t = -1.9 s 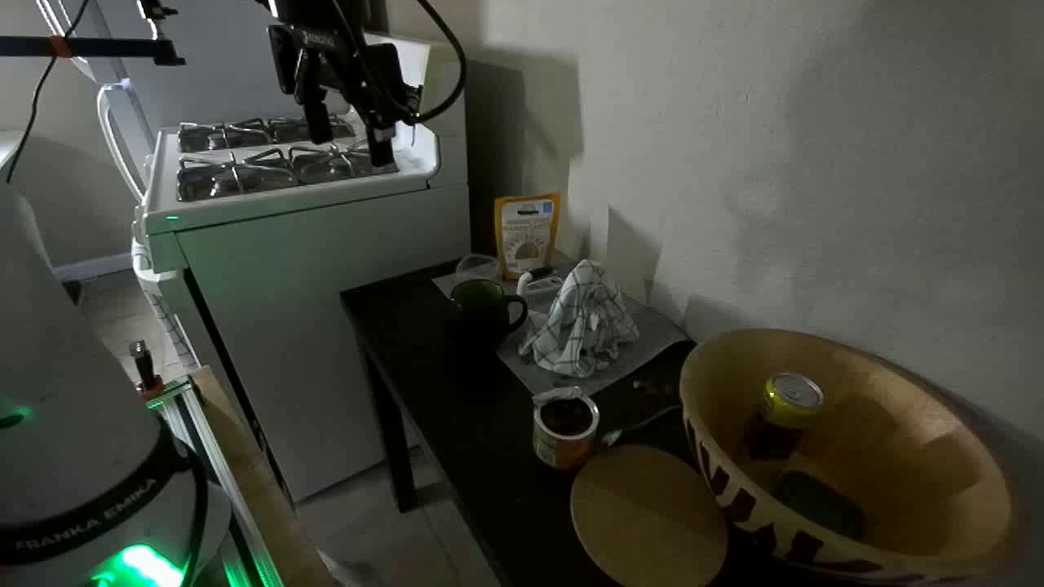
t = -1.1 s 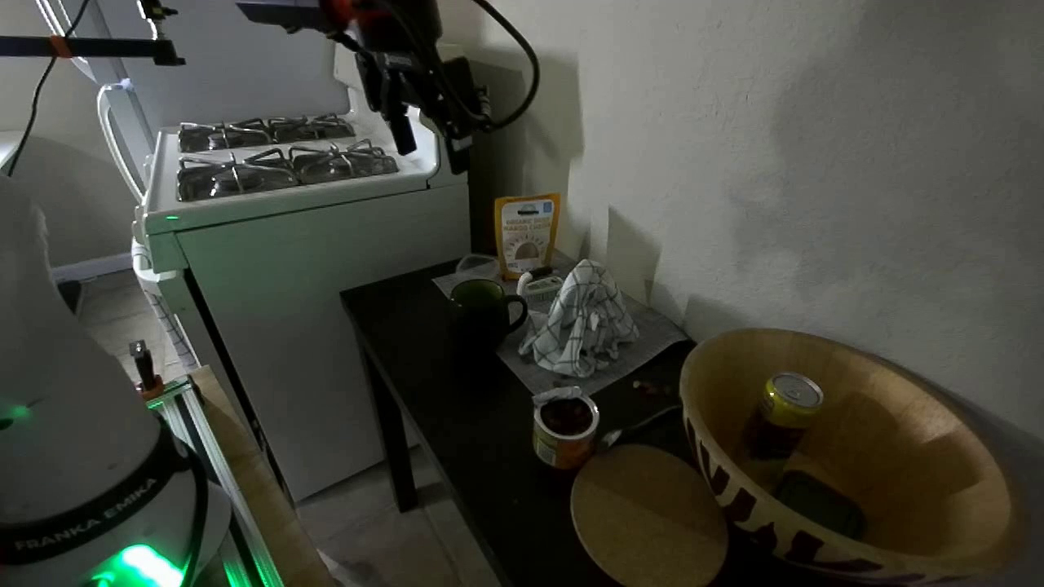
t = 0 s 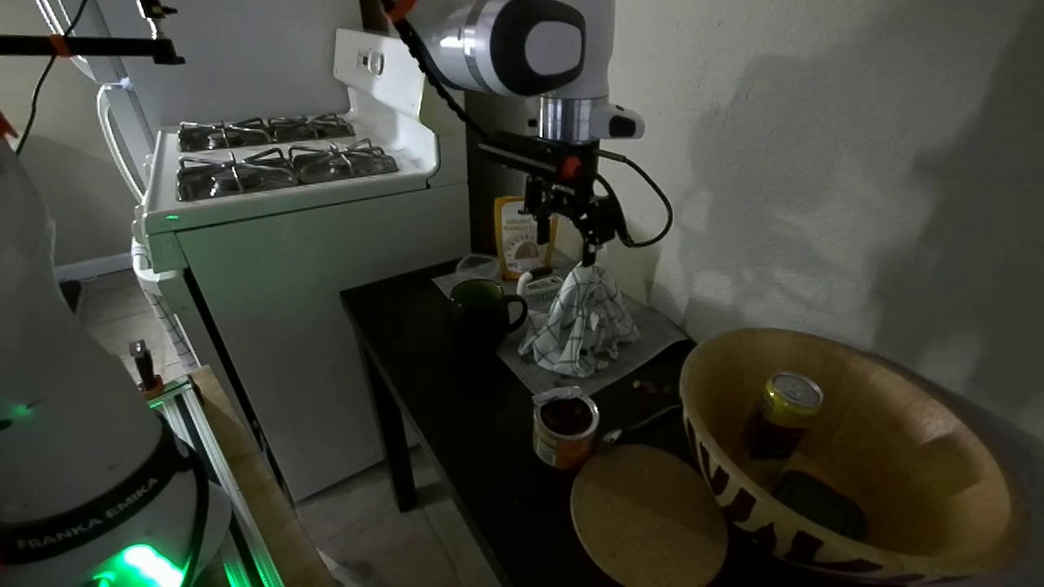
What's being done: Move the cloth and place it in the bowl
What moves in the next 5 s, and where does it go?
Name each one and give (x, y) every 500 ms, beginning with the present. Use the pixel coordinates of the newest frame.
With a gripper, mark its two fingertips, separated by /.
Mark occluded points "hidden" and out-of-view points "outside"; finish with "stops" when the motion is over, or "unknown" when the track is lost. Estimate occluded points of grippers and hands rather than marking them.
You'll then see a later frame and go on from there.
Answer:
white checkered cloth: (579, 323) (579, 323) (579, 323) (579, 323) (579, 325) (578, 331) (574, 339) (583, 338) (596, 318) (622, 289) (668, 281)
gripper: (588, 264)/(545, 245) (590, 276)/(553, 257) (581, 305)/(551, 284) (586, 302)/(556, 281) (596, 305)/(567, 283) (600, 327)/(572, 306) (584, 345)/(564, 329) (592, 337)/(586, 333) (609, 313)/(603, 308) (629, 271)/(622, 264) (687, 265)/(679, 255)

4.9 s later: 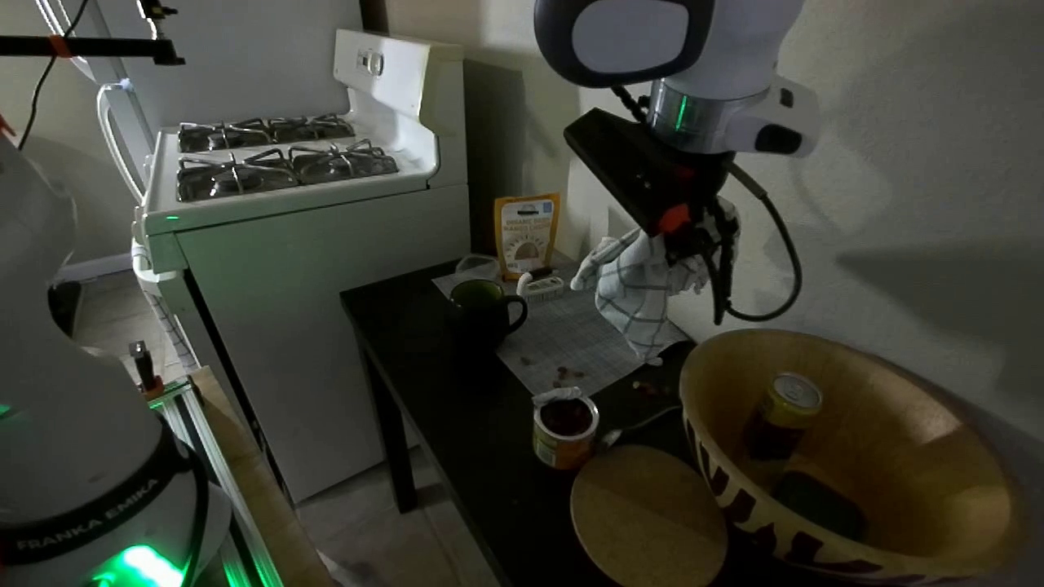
white checkered cloth: (652, 279) (710, 286) (774, 337) (839, 400) (867, 434) (876, 454) (871, 470) (828, 480) stops
gripper: (666, 265)/(658, 256) (736, 267)/(729, 255) (792, 287)/(782, 274) (885, 370)/(870, 355) (943, 432)/(925, 417) (934, 450)/(917, 436) (905, 455)/(888, 443) (841, 469)/(826, 458) (837, 484)/(822, 472) (849, 490)/(832, 478) (893, 506)/(836, 467)

